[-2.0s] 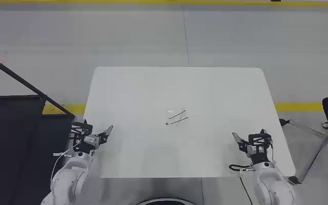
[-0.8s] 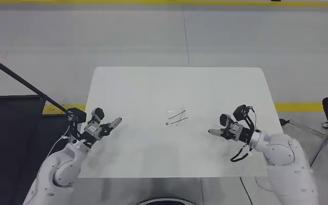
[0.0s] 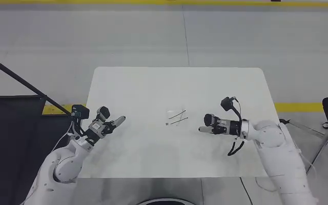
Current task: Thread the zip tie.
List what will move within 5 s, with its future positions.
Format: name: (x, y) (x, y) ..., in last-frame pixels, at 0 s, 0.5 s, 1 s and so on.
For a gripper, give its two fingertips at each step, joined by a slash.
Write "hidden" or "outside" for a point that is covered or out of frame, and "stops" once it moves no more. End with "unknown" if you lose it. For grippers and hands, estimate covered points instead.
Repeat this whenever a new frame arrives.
robot's right gripper: (200, 130)/(205, 118) (197, 118)/(203, 116) (189, 116)/(194, 116) (188, 116)/(190, 116) (187, 116)/(189, 116) (186, 117)/(187, 117) (186, 116)/(186, 116) (189, 116)/(189, 116) (186, 117)/(190, 117) (184, 116)/(188, 117) (184, 116)/(187, 117)

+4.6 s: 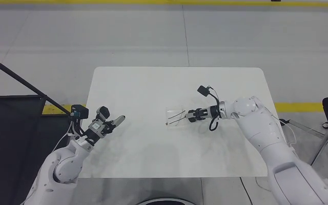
black zip tie: (178, 120) (178, 120) (177, 120) (179, 120) (180, 124) (179, 137) (175, 141) (173, 144) (171, 143) (169, 143) (167, 142)
robot's left gripper: (105, 108)/(125, 118) (105, 108)/(125, 118) (105, 108)/(125, 118) (107, 108)/(126, 119) (119, 107)/(137, 130) (124, 109)/(142, 135) (145, 114)/(155, 143) (157, 126)/(160, 151) (163, 133)/(164, 153) (166, 134)/(168, 152) (167, 134)/(169, 147)
robot's right gripper: (184, 116)/(188, 116) (184, 116)/(186, 117) (185, 116)/(185, 116) (187, 112)/(187, 112) (187, 122)/(187, 122) (189, 132)/(189, 132) (183, 137)/(183, 137) (180, 138)/(180, 138) (176, 138)/(176, 138) (175, 135)/(175, 135) (175, 135)/(175, 135)

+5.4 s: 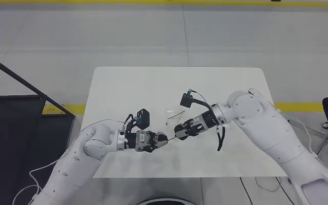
black zip tie: (167, 140) (167, 140) (166, 135) (163, 125) (166, 122) (168, 121) (168, 121) (168, 122) (168, 124) (166, 122) (164, 117)
robot's left gripper: (168, 138)/(169, 144) (168, 140)/(168, 141) (167, 136)/(167, 136) (165, 124)/(165, 125) (168, 122)/(168, 122) (169, 121)/(169, 121) (169, 121)/(169, 121) (166, 116)/(169, 126) (168, 119)/(170, 126) (170, 122)/(170, 122) (163, 110)/(163, 110)
robot's right gripper: (175, 135)/(175, 135) (174, 136)/(175, 133) (179, 137)/(182, 123) (183, 131)/(181, 113) (179, 127)/(177, 111) (172, 117)/(172, 113) (172, 113)/(172, 113) (171, 114)/(171, 114) (168, 116)/(168, 116) (168, 116)/(168, 116) (175, 123)/(175, 111)

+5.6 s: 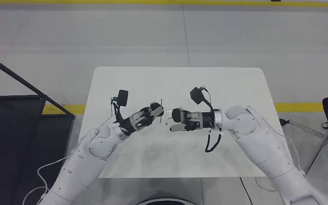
robot's right gripper: (172, 130)/(173, 114) (165, 125)/(167, 117) (162, 124)/(164, 119) (162, 121)/(162, 121) (162, 121)/(162, 121) (163, 121)/(163, 121) (163, 121)/(163, 120) (163, 121)/(163, 121) (163, 122)/(163, 122) stops

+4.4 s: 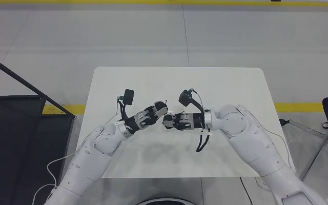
black zip tie: (165, 112) (165, 112) (164, 112) (164, 112) (163, 112) (155, 108) (150, 110) stops
robot's left gripper: (166, 104)/(168, 109) (167, 105)/(168, 109) (166, 104)/(167, 108) (166, 104)/(167, 108) (167, 106)/(167, 106) (162, 102)/(162, 103) (151, 103)/(151, 103) stops
robot's right gripper: (162, 123)/(163, 122) (162, 124)/(162, 124) (162, 124)/(162, 123) (162, 124)/(162, 124) (162, 124)/(162, 123) (163, 124)/(165, 118) (181, 114)/(193, 108) (180, 111)/(198, 108) (178, 111)/(196, 109) (182, 110)/(186, 110) (183, 106)/(183, 106)

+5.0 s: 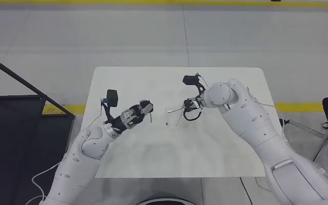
black zip tie: (150, 111) (152, 110) (155, 113) (159, 113) (164, 111) stops
black zip tie: (177, 110) (178, 106) (184, 116) (183, 116) (183, 122) (180, 119) (177, 112) (180, 111) stops
robot's left gripper: (152, 103)/(153, 103) (154, 102)/(154, 103) (156, 106)/(156, 106) (162, 107)/(163, 107) (166, 104)/(166, 104) (169, 106)/(169, 106) (169, 106)/(169, 106) (169, 106)/(169, 106) (167, 104)/(167, 104) stops
robot's right gripper: (183, 106)/(183, 106) (186, 104)/(186, 104) (193, 114)/(193, 114) (193, 114)/(193, 114) (194, 121)/(194, 121) (190, 118)/(190, 118) (187, 111)/(187, 111) (190, 111)/(190, 111) (190, 114)/(190, 114) (189, 112)/(189, 112) (189, 112)/(189, 112)

